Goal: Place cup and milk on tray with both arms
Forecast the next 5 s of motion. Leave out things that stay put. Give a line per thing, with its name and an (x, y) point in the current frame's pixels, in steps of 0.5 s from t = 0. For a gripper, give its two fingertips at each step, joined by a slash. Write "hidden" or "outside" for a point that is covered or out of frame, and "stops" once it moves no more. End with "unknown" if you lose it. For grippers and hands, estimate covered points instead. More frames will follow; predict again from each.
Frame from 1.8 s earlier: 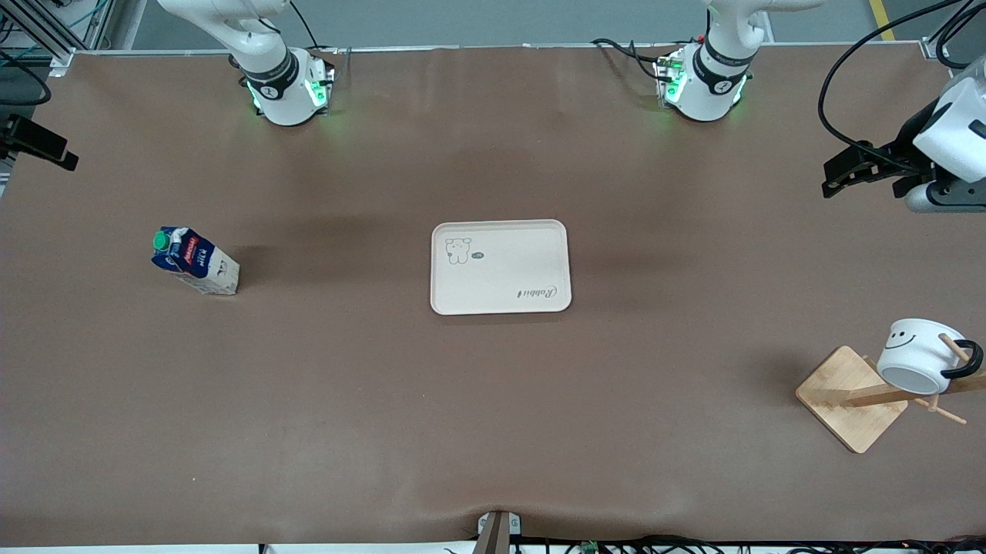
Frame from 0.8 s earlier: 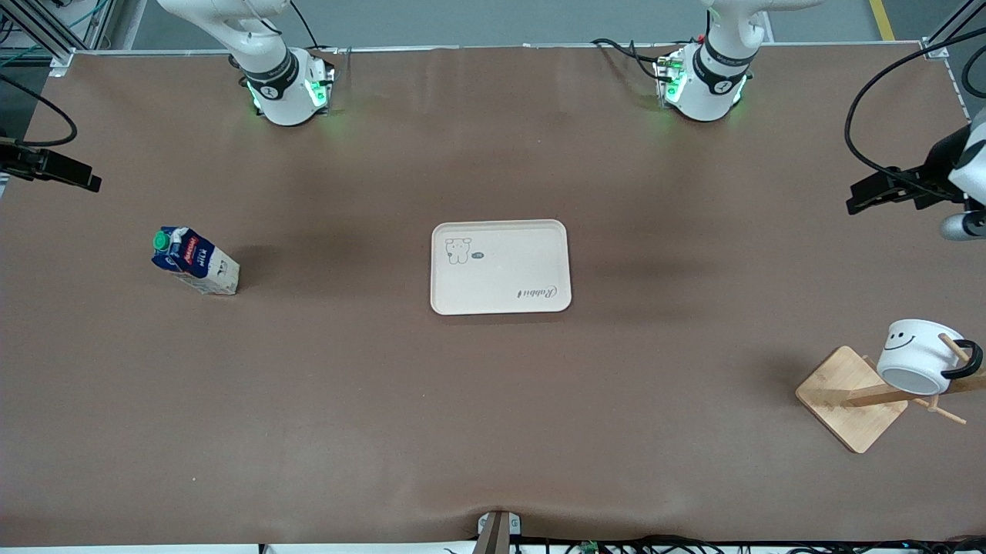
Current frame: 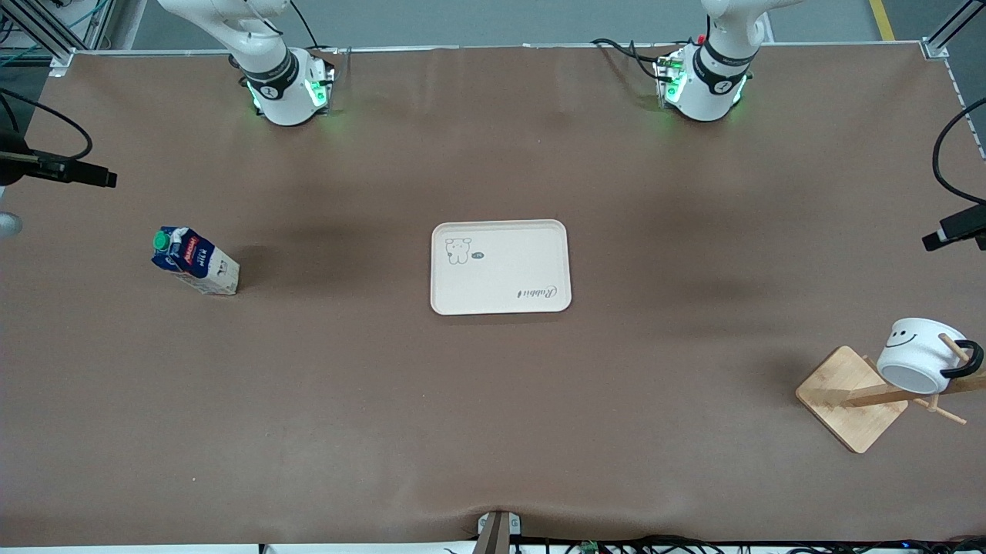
blue and white milk carton: (197, 262) (197, 262) (197, 262) (197, 262) (197, 262) (197, 262) (199, 262) (200, 260) (187, 249) (187, 236) (241, 206)
robot's left gripper: (926, 246)/(975, 246) (930, 267)/(970, 276) (941, 269)/(979, 288) (918, 286)/(949, 307) (916, 304)/(942, 322) (910, 316)/(927, 328) (915, 322)/(929, 333) (915, 329)/(920, 332) (913, 332)/(915, 334) (911, 332)/(913, 334) (905, 322)/(907, 324)
robot's right gripper: (55, 169)/(113, 180) (84, 200)/(138, 210) (122, 240)/(170, 249) (129, 235)/(174, 237) (133, 243)/(178, 244) (144, 253)/(188, 252) (153, 252)/(186, 251) (166, 253)/(187, 253) (139, 240)/(162, 241) (140, 225)/(165, 226) (202, 197)/(230, 195)

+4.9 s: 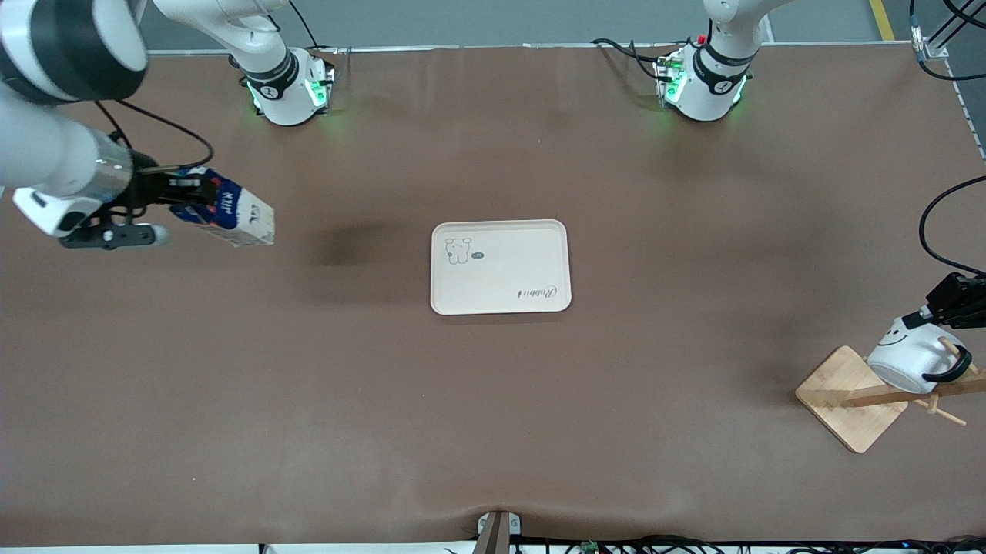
blue and white milk carton: (225, 208) (303, 200) (405, 217) (453, 237) (459, 241) hidden hidden hidden (459, 242) stops
white smiley mug: (915, 354) (924, 337) (930, 328) (920, 322) (911, 313) (875, 317) (817, 318) (728, 308) (651, 291) (606, 263) (570, 240)
robot's left gripper: (906, 325)/(908, 327) (916, 307)/(918, 309) (923, 298)/(925, 300) (911, 294)/(913, 296) (904, 284)/(906, 286) (866, 288)/(869, 289) (813, 290)/(817, 291) (708, 291)/(711, 291) (628, 273)/(631, 272) (585, 259)/(589, 257) (541, 237)/(544, 235)
robot's right gripper: (185, 200)/(213, 199) (272, 187)/(300, 188) (379, 204)/(405, 204) (438, 227)/(463, 227) (438, 238)/(462, 237) (444, 241)/(469, 240) (433, 241)/(478, 238) (434, 236)/(481, 233) (360, 235)/(412, 240) (218, 223)/(272, 243) (107, 200)/(160, 224)

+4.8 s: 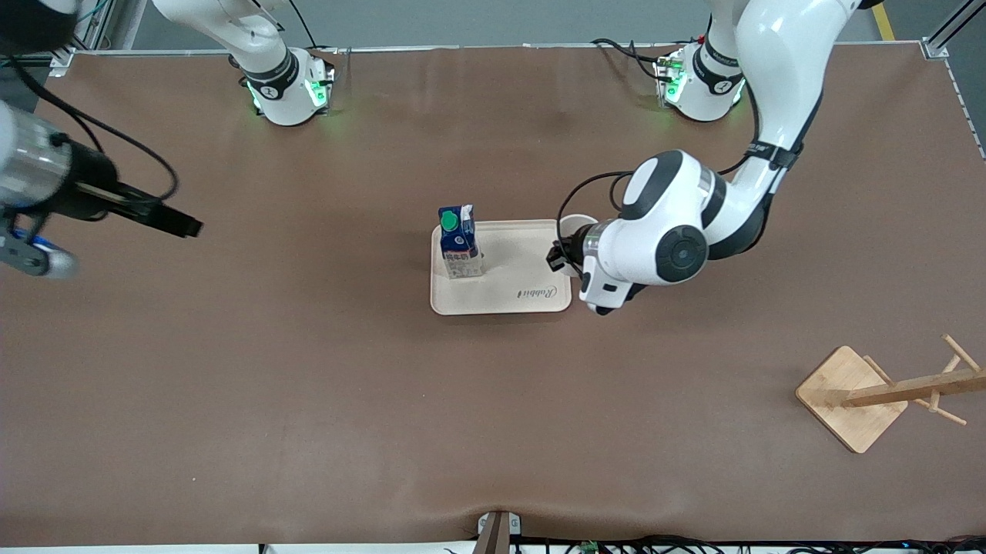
white smiley mug: (579, 243) (553, 236) (549, 237) stops
robot's left gripper: (555, 245)/(558, 243) (530, 237)/(532, 235) (526, 241)/(529, 239) (523, 242)/(528, 238) (508, 266)/(535, 242) (558, 281)/(594, 251) (655, 303)/(694, 270) (765, 275)/(813, 246) (820, 264)/(873, 240) (841, 229)/(904, 212) (840, 201)/(903, 188)
robot's right gripper: (141, 203)/(194, 228) (58, 198)/(113, 218) (48, 176)/(112, 181) (29, 175)/(96, 180) (18, 158)/(86, 164) (14, 154)/(82, 160) (12, 154)/(80, 160) (8, 156)/(77, 162) (1, 164)/(72, 168) stops

